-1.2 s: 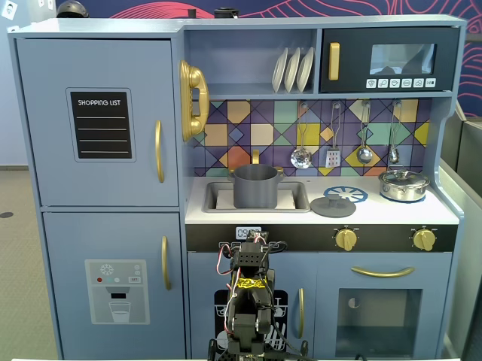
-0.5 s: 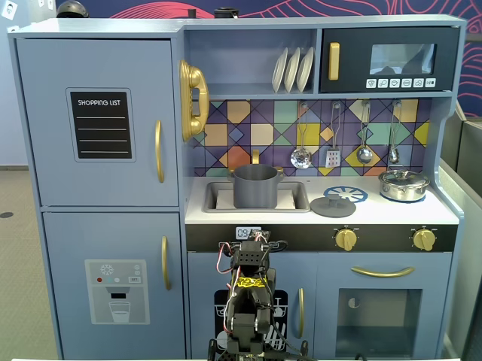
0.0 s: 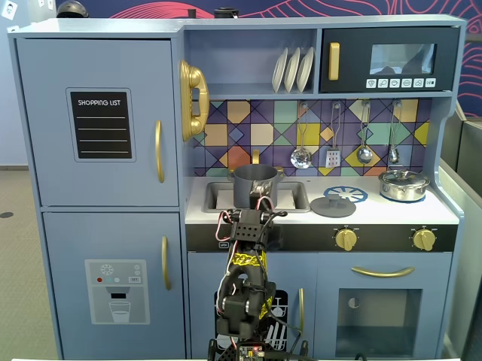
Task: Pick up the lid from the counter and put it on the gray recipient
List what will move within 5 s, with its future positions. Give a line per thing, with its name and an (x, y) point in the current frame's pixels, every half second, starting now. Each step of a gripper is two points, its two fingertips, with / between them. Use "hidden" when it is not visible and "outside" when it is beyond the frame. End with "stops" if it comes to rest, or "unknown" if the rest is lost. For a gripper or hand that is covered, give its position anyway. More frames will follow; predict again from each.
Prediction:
gray round lid: (333, 206) (333, 206) (333, 206) (333, 206) (334, 204) (335, 198) (316, 176) (281, 157) (257, 161) (254, 167) (256, 170)
black robot gripper: (262, 235)/(270, 235) (295, 205)/(310, 205) (317, 202)/(336, 198) (326, 202)/(343, 200) (330, 198)/(344, 198) (330, 191)/(340, 191) (310, 169)/(319, 170) (276, 152)/(285, 152) (252, 156)/(261, 156) (250, 161)/(259, 161) (251, 164)/(262, 164)

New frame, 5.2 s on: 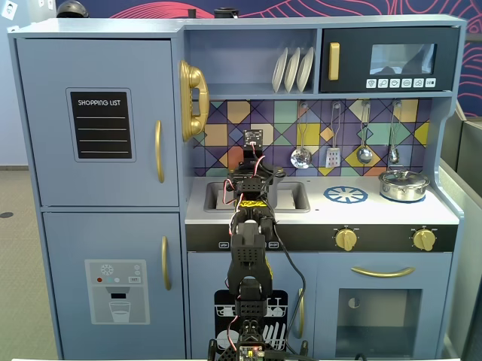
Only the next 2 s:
black robot gripper: (252, 165)/(264, 165) (250, 163)/(262, 163) (251, 225)/(260, 225) (252, 253)/(259, 253) (253, 265)/(259, 265)

